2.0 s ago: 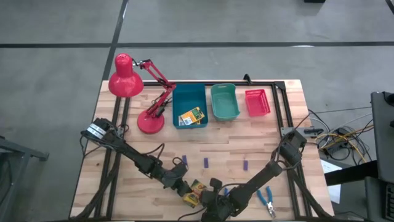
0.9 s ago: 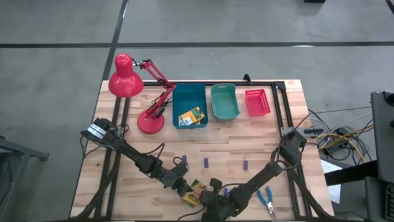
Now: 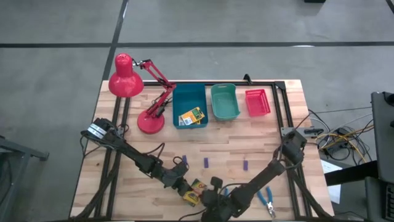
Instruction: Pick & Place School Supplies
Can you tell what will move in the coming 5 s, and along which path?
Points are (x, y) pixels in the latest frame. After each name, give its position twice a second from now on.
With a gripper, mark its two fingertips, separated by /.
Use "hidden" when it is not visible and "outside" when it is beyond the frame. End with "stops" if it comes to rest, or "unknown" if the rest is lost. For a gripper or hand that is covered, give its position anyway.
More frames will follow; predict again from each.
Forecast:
yellow crayon box: (195, 192) (196, 191) (197, 190) (198, 189) (200, 181) (199, 151) (193, 117) (192, 110) (192, 115) (189, 116) (188, 116)
robot's left gripper: (192, 188)/(192, 188) (192, 188)/(192, 188) (194, 186)/(195, 187) (195, 186)/(195, 187) (197, 182)/(197, 183) (192, 148)/(193, 149) (188, 113)/(189, 114) (185, 107)/(186, 108) (189, 114)/(190, 115) (185, 118)/(186, 119) (186, 115)/(187, 115)
robot's right gripper: (198, 197)/(198, 197) (211, 194)/(211, 194) (232, 198)/(232, 198) (234, 194)/(234, 194) (235, 191)/(235, 191) (238, 192)/(238, 192) (240, 190)/(240, 190) (240, 190)/(240, 190) (240, 189)/(240, 189) stops

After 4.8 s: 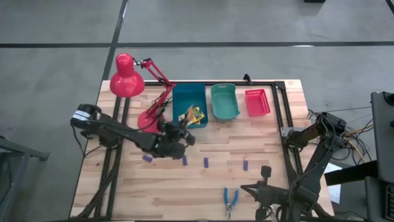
robot's left gripper: (186, 118)/(187, 118) (187, 113)/(188, 114) (187, 112)/(190, 114) (186, 112)/(191, 114) (194, 118)/(198, 121) (196, 134)/(198, 138) (166, 163)/(166, 168) (148, 160)/(147, 164) (151, 168)/(150, 173) (142, 162)/(141, 166) (149, 166)/(148, 171)

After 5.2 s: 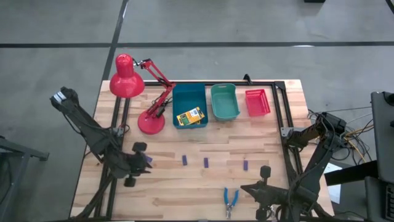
robot's right gripper: (241, 187)/(241, 187) (241, 187)/(241, 187) (242, 182)/(242, 182) (231, 194)/(231, 194) (225, 187)/(226, 187) (222, 186)/(222, 186) (225, 195)/(227, 195) (227, 196)/(233, 197) (222, 196)/(230, 197) stops

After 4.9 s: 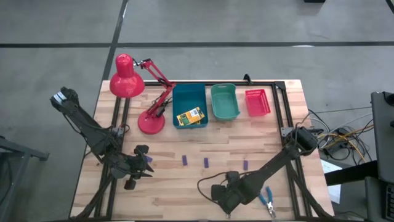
blue-handled pliers: (230, 202) (230, 202) (230, 202) (235, 202) (235, 200) (237, 177) (239, 154) (235, 135) (230, 117) (226, 102) (225, 104)
robot's right gripper: (222, 195)/(229, 196) (222, 193)/(229, 194) (224, 194)/(230, 195) (228, 195)/(229, 196) (226, 194)/(227, 194) (232, 183)/(232, 183) (230, 153)/(231, 153) (225, 110)/(225, 110) (220, 91)/(221, 91) (218, 99)/(219, 99) (217, 100)/(219, 100)

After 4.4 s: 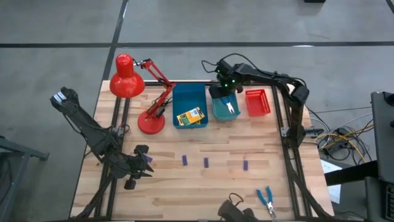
robot's right gripper: (218, 98)/(219, 97) (217, 100)/(219, 100) (216, 98)/(219, 97) (221, 90)/(224, 88) (242, 111)/(247, 109) (258, 151)/(263, 147) (267, 186)/(271, 182) (262, 197)/(266, 193) (261, 202)/(264, 197) (259, 203)/(262, 199) (260, 201)/(261, 200)

